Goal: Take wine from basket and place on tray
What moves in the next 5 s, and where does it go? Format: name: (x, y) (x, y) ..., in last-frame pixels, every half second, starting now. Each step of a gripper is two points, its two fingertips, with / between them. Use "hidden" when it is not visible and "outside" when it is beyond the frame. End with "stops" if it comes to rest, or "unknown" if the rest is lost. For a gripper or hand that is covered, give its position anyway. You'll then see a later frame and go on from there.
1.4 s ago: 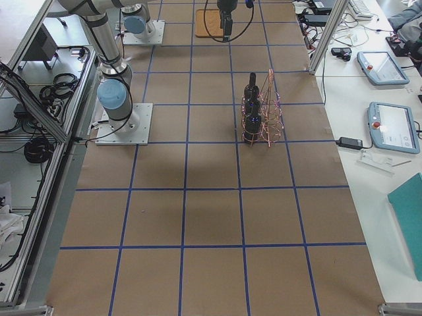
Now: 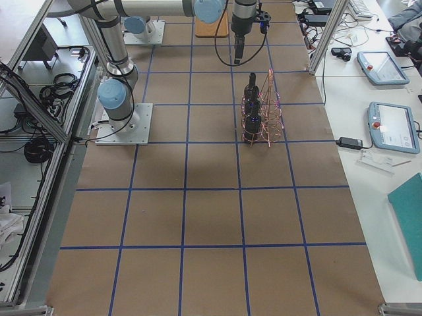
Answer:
robot's right gripper: (236, 48)/(236, 62) (248, 64)/(250, 79) (254, 74)/(257, 88) (253, 80)/(258, 93) (253, 83)/(258, 95) (254, 84)/(257, 98) (252, 87)/(254, 99) (253, 88)/(254, 98) (254, 89)/(255, 98) (254, 91)/(255, 98) (255, 89)/(256, 95)

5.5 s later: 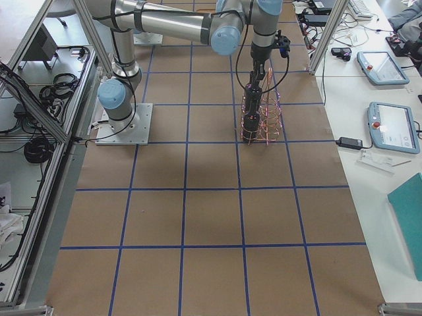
dark wine bottle: (255, 94) (238, 75) (222, 56) (216, 50) (214, 46) (218, 47) (221, 48) (222, 50) stops
robot's right gripper: (256, 78)/(257, 84) (238, 53)/(239, 58) (222, 30)/(221, 34) (212, 24)/(210, 28) (214, 26)/(212, 30) (217, 29)/(215, 33) (222, 28)/(220, 32) (222, 31)/(220, 35) (222, 33)/(220, 36) (225, 27)/(222, 35) (235, 20)/(232, 32)

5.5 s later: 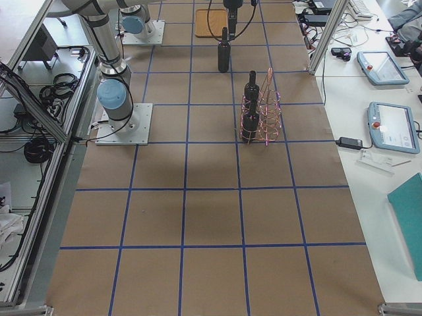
dark wine bottle: (224, 53) (224, 53) (224, 53) (224, 53) (224, 53) (224, 53) (224, 53) (224, 53) (223, 50) (223, 47) (224, 31)
robot's left gripper: outside (223, 5)/(222, 14) (228, 14)/(226, 23) (231, 26)/(228, 35) (229, 30)/(227, 38) (229, 32)/(226, 38) (228, 34)/(226, 40) (227, 36)/(226, 40) (226, 36)/(225, 40) (226, 30)/(225, 33) (230, 11)/(229, 15)
robot's right gripper: (233, 27)/(232, 40) (229, 30)/(228, 42) (228, 34)/(228, 46) stops

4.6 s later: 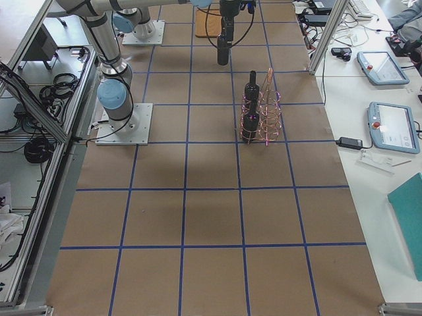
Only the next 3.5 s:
dark wine bottle: (223, 46) (224, 26) (223, 13) (219, 11) (215, 10) stops
robot's left gripper: (227, 27)/(225, 30) (230, 6)/(230, 9) outside outside outside outside outside outside

